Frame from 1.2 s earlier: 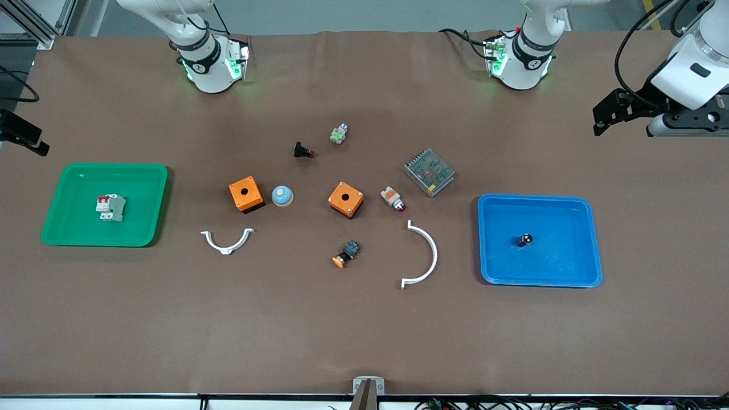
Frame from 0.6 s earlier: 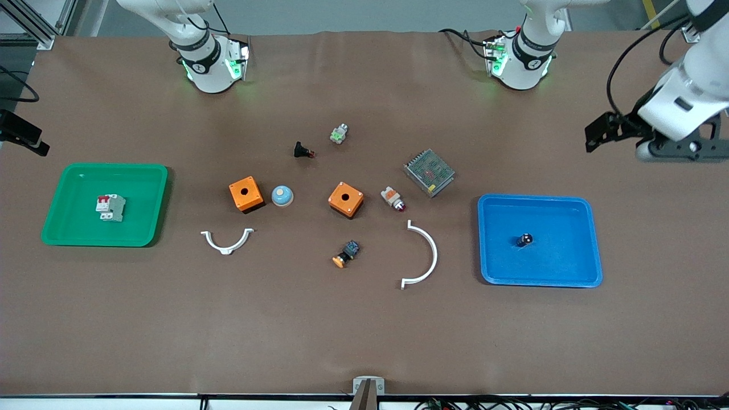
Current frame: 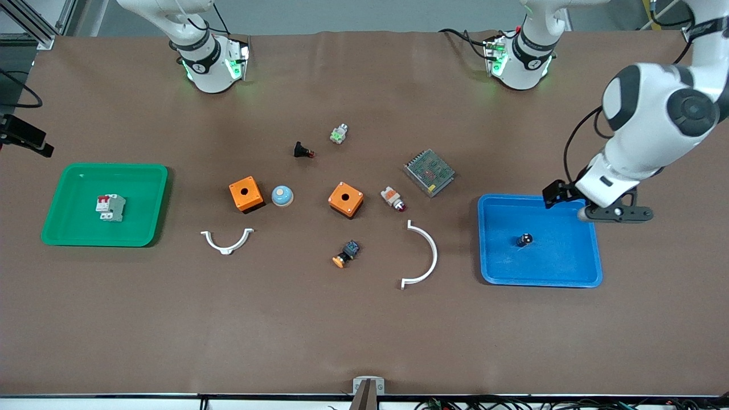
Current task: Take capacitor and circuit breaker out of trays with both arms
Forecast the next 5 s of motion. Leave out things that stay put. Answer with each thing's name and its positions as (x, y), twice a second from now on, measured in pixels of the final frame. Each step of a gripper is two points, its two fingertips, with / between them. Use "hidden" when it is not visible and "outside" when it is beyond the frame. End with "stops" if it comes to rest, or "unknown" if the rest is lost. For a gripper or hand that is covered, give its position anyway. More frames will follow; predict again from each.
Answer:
small black capacitor: (525, 239) (525, 239) (525, 239) hidden hidden hidden hidden (410, 248) stops
white and red circuit breaker: (111, 207) (111, 207) (111, 207) (111, 207) (111, 207) (110, 207) (108, 207) (109, 205) (165, 204) (223, 209) (251, 218)
robot's left gripper: (548, 206)/(585, 207) (523, 230)/(549, 230) (517, 238)/(534, 239) (520, 246)/(531, 247) (477, 238)/(489, 238) (407, 236)/(419, 235) (403, 246)/(414, 245) (403, 256)/(425, 253) (469, 266)/(507, 257) (580, 215)/(629, 212) (627, 169)/(679, 170)
robot's right gripper: (3, 150)/(50, 153) (27, 178)/(67, 185) (40, 198)/(74, 201) (76, 198)/(106, 199) (78, 201)/(108, 201) (87, 203)/(115, 203) (98, 204)/(111, 204) (99, 204)/(112, 204) (151, 201)/(165, 202) (234, 214)/(247, 216) (277, 224)/(289, 226)

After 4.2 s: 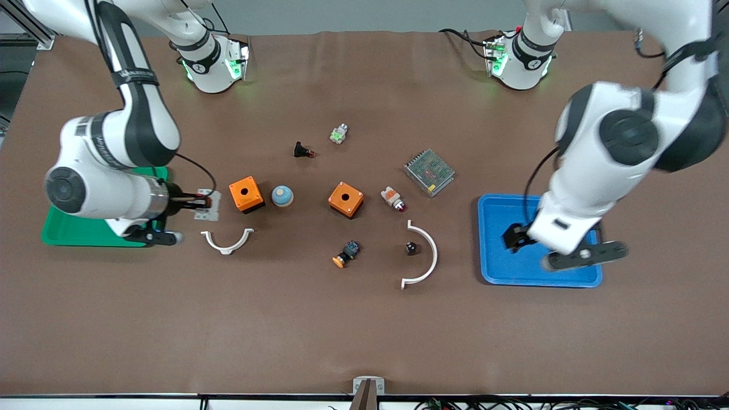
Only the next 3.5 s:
white and red circuit breaker: (206, 204) (235, 213) (264, 222) (293, 231) stops
robot's left gripper: (515, 249)/(557, 241) (612, 192)/(663, 191) (623, 155)/(674, 156) (606, 132)/(657, 134) stops
robot's right gripper: (197, 202)/(210, 203) (260, 220)/(272, 223) (286, 222)/(298, 224) (281, 222)/(300, 225) (216, 187)/(249, 192) (136, 172)/(168, 174) (81, 158)/(118, 159) (21, 151)/(64, 152)

